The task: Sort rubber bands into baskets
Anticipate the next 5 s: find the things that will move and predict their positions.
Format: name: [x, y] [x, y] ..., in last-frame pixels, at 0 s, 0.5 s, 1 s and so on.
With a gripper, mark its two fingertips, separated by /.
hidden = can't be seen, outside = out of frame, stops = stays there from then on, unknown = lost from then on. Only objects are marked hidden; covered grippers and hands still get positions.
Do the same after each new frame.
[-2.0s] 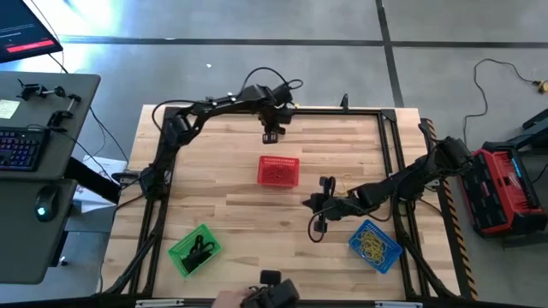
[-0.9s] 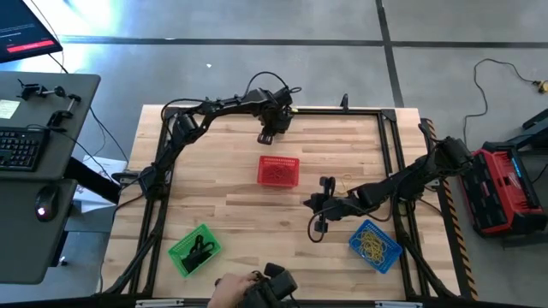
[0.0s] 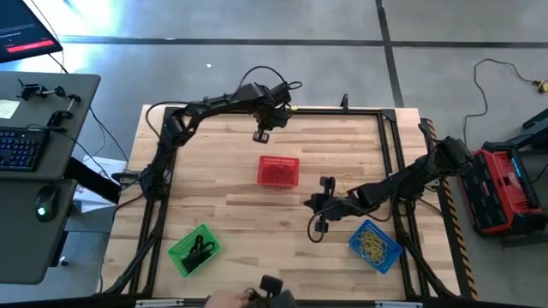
robot's left gripper: [269, 128]/[269, 128] [276, 144]/[276, 144] [254, 171]/[254, 171] [213, 208]/[213, 208] [192, 240]/[192, 240] [188, 248]/[188, 248] [187, 250]/[187, 250] [189, 251]/[189, 251] [182, 253]/[182, 258] [185, 253]/[184, 259] [194, 247]/[194, 247]

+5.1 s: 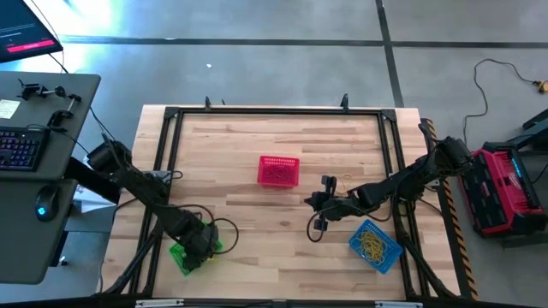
robot's left gripper: [196, 247]/[196, 247] [199, 249]/[199, 250] [202, 239]/[201, 244] [232, 227]/[232, 227] [259, 221]/[259, 221] [263, 211]/[263, 211] [264, 202]/[264, 202] stops
robot's right gripper: [305, 201]/[305, 201] [305, 201]/[305, 201] [305, 202]/[305, 202] [316, 201]/[316, 201] [339, 194]/[340, 187] [340, 191]/[341, 185] [340, 194]/[340, 191] [342, 193]/[342, 193] [353, 205]/[353, 205] [378, 228]/[378, 228] [377, 239]/[377, 239]

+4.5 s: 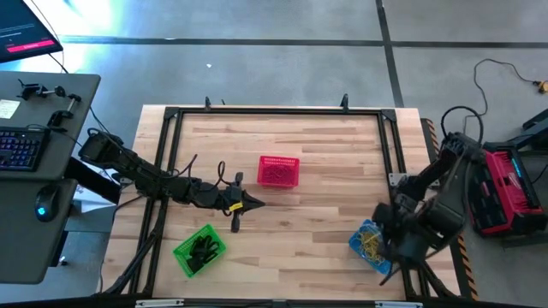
robot's left gripper: [265, 205]/[265, 205] [265, 205]/[265, 205] [265, 205]/[265, 205] [265, 205]/[265, 205] [265, 204]/[265, 204] [265, 205]/[265, 205] [265, 204]/[265, 204] [265, 203]/[265, 203] [265, 203]/[265, 203] [266, 202]/[266, 202] [269, 194]/[269, 194]
robot's right gripper: [378, 228]/[378, 228] [377, 239]/[377, 239] [373, 238]/[373, 238] [363, 246]/[363, 246] [371, 241]/[371, 241] [375, 246]/[375, 246] [375, 243]/[375, 243] [376, 249]/[378, 245] [372, 248]/[375, 240] [358, 225]/[358, 224] [337, 202]/[337, 202]

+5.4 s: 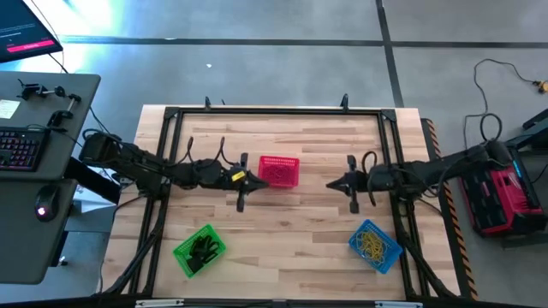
robot's left gripper: [270, 185]/[270, 185] [264, 178]/[264, 178] [247, 169]/[247, 169] [231, 170]/[231, 170] [221, 171]/[221, 171] [215, 174]/[215, 174] stops
robot's right gripper: [327, 187]/[327, 187] [322, 175]/[322, 175] [325, 170]/[325, 170] [332, 171]/[332, 171] [339, 172]/[339, 172] [342, 170]/[342, 170] [342, 162]/[342, 162] [343, 157]/[343, 157] stops

